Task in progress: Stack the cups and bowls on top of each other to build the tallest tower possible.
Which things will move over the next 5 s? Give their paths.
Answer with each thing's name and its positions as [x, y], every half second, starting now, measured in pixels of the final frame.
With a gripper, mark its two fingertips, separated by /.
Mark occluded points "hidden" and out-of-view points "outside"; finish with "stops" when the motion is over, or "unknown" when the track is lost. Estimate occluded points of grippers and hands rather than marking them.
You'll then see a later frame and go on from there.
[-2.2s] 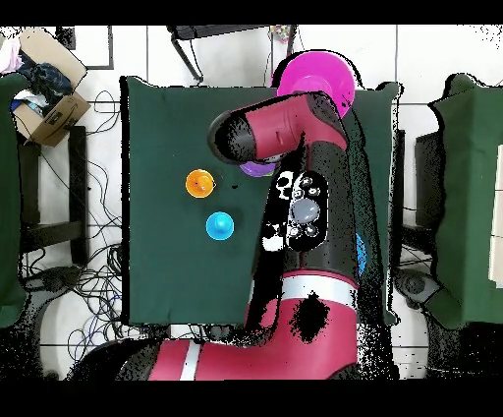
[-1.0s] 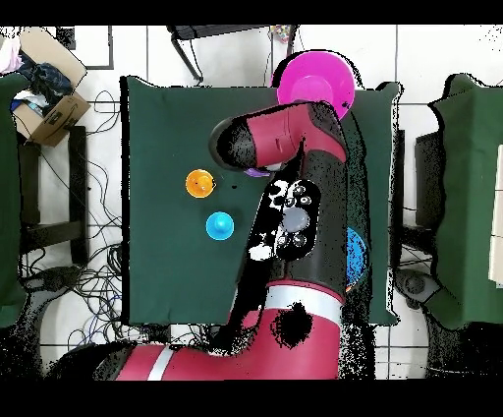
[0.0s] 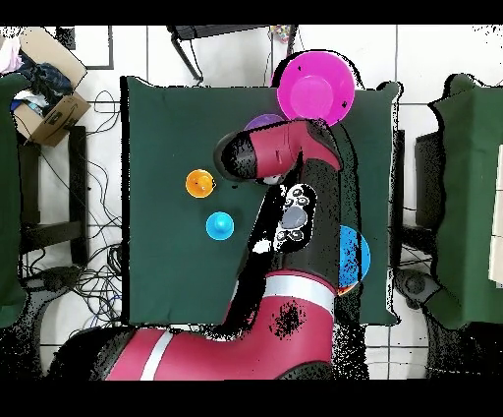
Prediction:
purple bowl: [266, 142] [265, 141] [266, 142] [267, 142] [268, 142] [266, 141] [266, 141] [266, 141] [266, 143] [266, 149] [275, 152]
green bowl: hidden hidden hidden hidden hidden hidden hidden [271, 146] [272, 147] [273, 150] [284, 153]
gripper: [293, 152]/[309, 149] [289, 149]/[305, 146] [284, 147]/[300, 145] [284, 140]/[301, 139] [285, 141]/[302, 140] [286, 144]/[302, 143] [284, 152]/[299, 150] [283, 158]/[297, 156] [286, 160]/[300, 158] [292, 159]/[302, 157] [304, 149]/[309, 149]

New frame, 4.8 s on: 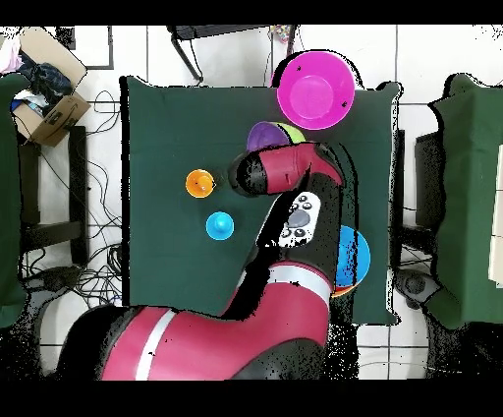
purple bowl: [270, 150] [282, 154] [282, 155] [277, 156] [288, 158] [291, 175] [301, 192] [325, 211] [345, 223] [347, 221] [352, 223]
green bowl: [279, 151] [292, 155] [288, 155] [283, 156] [288, 156] hidden hidden hidden hidden hidden [353, 221]
gripper: [298, 152]/[303, 151] [311, 153]/[316, 153] [311, 157]/[317, 158] [306, 160]/[311, 162] [319, 159]/[324, 161] [326, 173]/[331, 173] [326, 180]/[331, 179] [348, 195]/[353, 194] [369, 207]/[374, 204] [372, 203]/[376, 201] [378, 206]/[382, 204]

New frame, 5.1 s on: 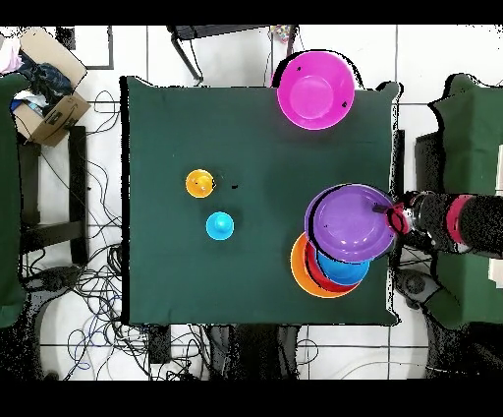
purple bowl: [354, 223] [354, 229] [345, 237] [336, 242] [333, 242] [333, 242] [339, 243] [346, 243] [349, 248] [349, 252] [340, 252]
green bowl: [353, 221] [353, 227] [344, 234] [335, 238] [332, 238] [332, 238] [338, 239] [345, 240] [348, 245] [347, 249] [339, 249]
gripper: [379, 206]/[383, 204] [379, 213]/[384, 211] [370, 221]/[374, 219] [357, 225]/[362, 223] [355, 225]/[359, 223] [355, 225]/[359, 223] [360, 226]/[364, 224] [367, 226]/[372, 224] [372, 232]/[376, 230] [372, 234]/[376, 231] [358, 232]/[362, 229]

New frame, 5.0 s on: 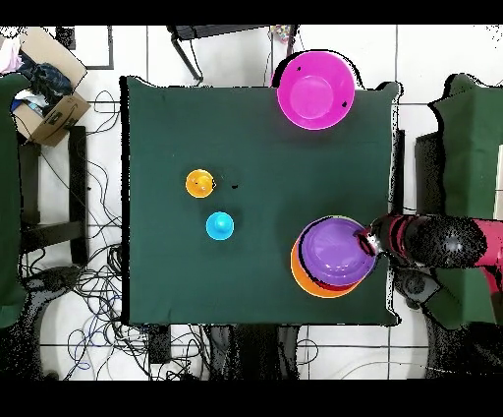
purple bowl: [340, 252] [324, 250] [317, 249] [320, 249] [321, 247] [328, 246] [330, 244] stops
green bowl: [339, 249] [324, 249] hidden hidden hidden hidden hidden hidden hidden hidden hidden
gripper: [358, 232]/[362, 229] [341, 230]/[345, 228] [334, 232]/[338, 230] [339, 235]/[343, 232] [340, 234]/[344, 232] [332, 224]/[344, 216] [329, 211]/[341, 203] [326, 202]/[339, 194] [325, 187]/[339, 178] [319, 152]/[333, 142] [299, 111]/[314, 101]

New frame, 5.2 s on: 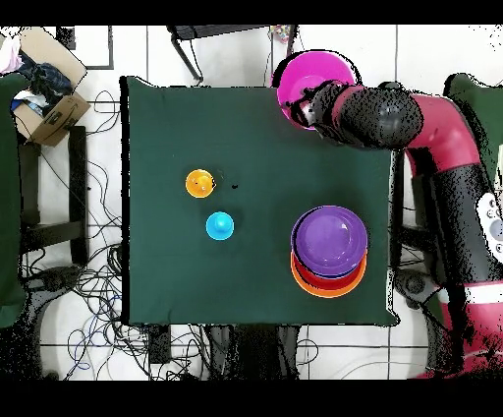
gripper: [284, 95]/[299, 86] [280, 82]/[295, 73] [286, 62]/[302, 54] [286, 66]/[302, 58] [294, 80]/[309, 72] [296, 88]/[310, 81] [290, 91]/[304, 84] [288, 90]/[303, 83] [282, 95]/[296, 87] [283, 97]/[297, 89] [290, 100]/[304, 93]

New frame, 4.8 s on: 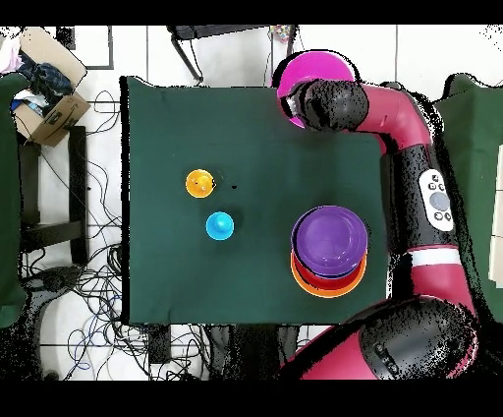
gripper: [286, 98]/[300, 90] [289, 104]/[303, 96] [276, 119]/[290, 111] [274, 117]/[288, 108] [280, 105]/[293, 95] [282, 108]/[295, 98] [285, 115]/[298, 105] [291, 116]/[304, 106] [288, 120]/[300, 110] [288, 120]/[300, 110] [293, 119]/[305, 109]

